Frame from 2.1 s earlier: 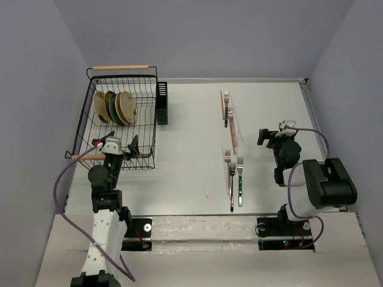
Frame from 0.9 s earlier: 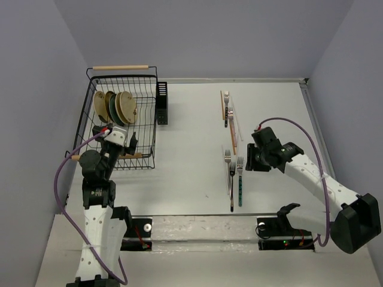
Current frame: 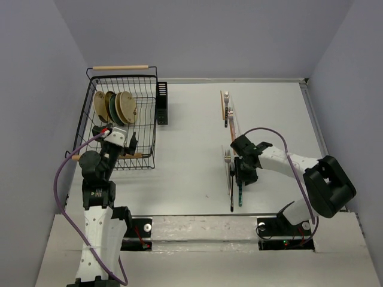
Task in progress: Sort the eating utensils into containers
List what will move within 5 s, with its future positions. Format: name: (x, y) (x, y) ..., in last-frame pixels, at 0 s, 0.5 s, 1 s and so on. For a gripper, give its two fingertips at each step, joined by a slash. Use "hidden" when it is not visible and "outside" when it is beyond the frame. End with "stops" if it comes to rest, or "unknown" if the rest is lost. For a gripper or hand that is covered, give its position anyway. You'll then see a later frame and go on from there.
teal-handled fork: (240, 181) (242, 174) (230, 134) (175, 54) (169, 64) (162, 75) (164, 83) stops
robot's left gripper: (112, 123)/(135, 132) (112, 123)/(135, 132) (112, 124)/(134, 132) (109, 116)/(131, 123) (110, 116)/(131, 122) (110, 115)/(131, 121) (110, 115)/(132, 121) (111, 114)/(132, 121) (110, 114)/(132, 121) (112, 115)/(133, 122) (114, 116)/(135, 124)
robot's right gripper: (237, 184)/(244, 184) (241, 182)/(243, 182) (237, 140)/(239, 140) (170, 55)/(172, 54) (160, 67)/(161, 66) (160, 78)/(161, 77) (159, 87)/(164, 83) (159, 88)/(164, 84) (188, 79)/(197, 74) (234, 156)/(241, 156) (236, 177)/(240, 177)

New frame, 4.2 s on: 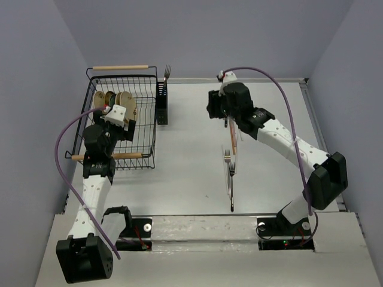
black fork: (232, 186) (232, 186) (232, 186) (232, 186) (233, 186) (233, 185) (229, 167) (194, 104) (165, 66) (157, 79) (160, 87)
robot's right gripper: (207, 109)/(217, 106) (236, 163)/(242, 163) (235, 180)/(239, 180) (232, 182)/(235, 182) (230, 180)/(233, 180) (232, 179)/(232, 179) (238, 169)/(238, 169) (217, 110)/(217, 110) (157, 55)/(157, 55) (154, 69)/(154, 69) (158, 83)/(160, 82)

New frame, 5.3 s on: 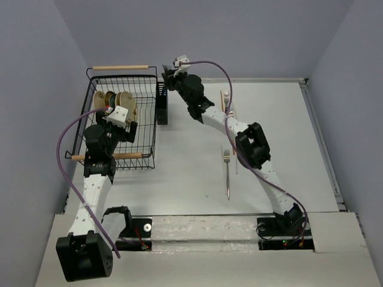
silver fork: (227, 173) (227, 173) (227, 173) (227, 173) (228, 173) (230, 172) (219, 132) (182, 76) (159, 70) (160, 78) (161, 84)
robot's left gripper: (113, 115)/(134, 123) (113, 115)/(134, 123) (113, 100)/(135, 112) (130, 120)/(147, 135) (130, 124)/(147, 140) (130, 125)/(148, 141) (131, 124)/(148, 140) (105, 119)/(128, 125) (85, 120)/(110, 120) (86, 120)/(110, 121) (90, 119)/(114, 121)
robot's right gripper: (161, 73)/(167, 71) (182, 86)/(191, 82) (227, 158)/(235, 157) (228, 168)/(234, 168) (227, 171)/(230, 171) (229, 169)/(230, 169) (224, 136)/(225, 136) (172, 52)/(172, 52) (156, 70)/(156, 70) (158, 76)/(159, 75) (167, 79)/(176, 74)

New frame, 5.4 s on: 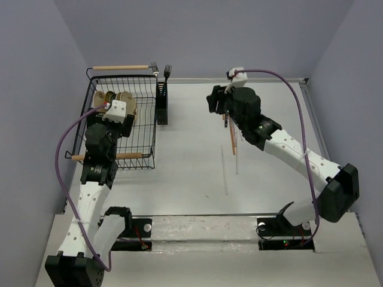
white chopstick: (237, 152) (237, 152) (238, 152) (239, 151) (232, 132) (198, 116) (179, 120) (173, 119) (172, 116) (168, 105) (162, 92)
robot's left gripper: (99, 112)/(123, 116) (106, 113)/(129, 119) (106, 113)/(130, 119) (107, 113)/(131, 119) (131, 106)/(151, 120) (166, 101)/(180, 115) (166, 99)/(180, 113) (169, 102)/(178, 111) (178, 110)/(178, 111) (169, 95)/(169, 96) (162, 74)/(162, 74)
robot's right gripper: (207, 97)/(219, 95) (239, 150)/(246, 150) (235, 159)/(241, 159) (239, 158)/(239, 158) (240, 135)/(240, 135) (199, 125)/(199, 125) (179, 134)/(179, 134) (178, 132)/(178, 132) (175, 131)/(175, 131) (170, 127)/(182, 117) (179, 131)/(191, 122)

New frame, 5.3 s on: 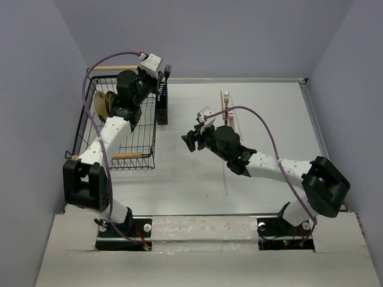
white chopstick: (159, 84) (161, 92) (162, 99) (162, 104) (162, 108) (162, 108) (162, 108) hidden hidden hidden hidden
white chopstick: (224, 170) (224, 170) (224, 170) (224, 170) (224, 168) (221, 158) (218, 148) (209, 130) (199, 118) (194, 119) (180, 106)
robot's left gripper: (163, 73)/(163, 73) (166, 80)/(166, 80) (166, 90)/(170, 92) (164, 89)/(173, 96) (155, 79)/(171, 89) (148, 78)/(166, 89) (150, 83)/(167, 93) (175, 95)/(188, 109) (189, 104)/(199, 117) (193, 107)/(198, 113) (198, 112)/(198, 112)
robot's right gripper: (182, 135)/(194, 126) (186, 137)/(198, 128) (189, 137)/(202, 128) (199, 137)/(213, 129) (220, 158)/(234, 156) (223, 171)/(227, 170) (225, 168)/(225, 168) (209, 125)/(209, 125) (199, 121)/(199, 121) (194, 123)/(194, 123) (193, 123)/(194, 123)

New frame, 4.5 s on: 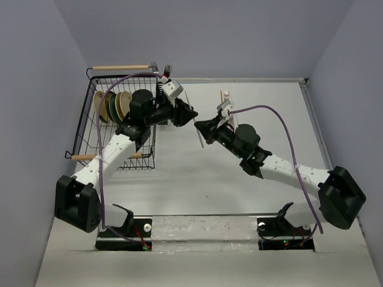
white chopstick: (194, 119) (180, 106) (165, 95) (158, 90) (162, 90) (164, 96) (166, 104) stops
pink-handled fork: (233, 127) (233, 127) (233, 127) (233, 127) (233, 127) (233, 127) (233, 127) (233, 127) (233, 127) (233, 123) (232, 118)
robot's left gripper: (193, 108)/(198, 113) (198, 112)/(198, 112) (163, 81)/(164, 81) (157, 74)/(158, 75) (166, 77)/(167, 77) (167, 83)/(168, 84) (161, 84)/(171, 90) (139, 72)/(155, 78) (118, 88)/(139, 94) (122, 97)/(142, 103) (122, 97)/(142, 103)
robot's right gripper: (194, 123)/(194, 123) (193, 123)/(194, 123) (194, 130)/(203, 124) (199, 133)/(208, 127) (201, 136)/(210, 130) (203, 139)/(212, 133) (205, 138)/(214, 133) (224, 113)/(232, 112) (219, 92)/(223, 92) (223, 106)/(227, 105) (225, 109)/(228, 109)

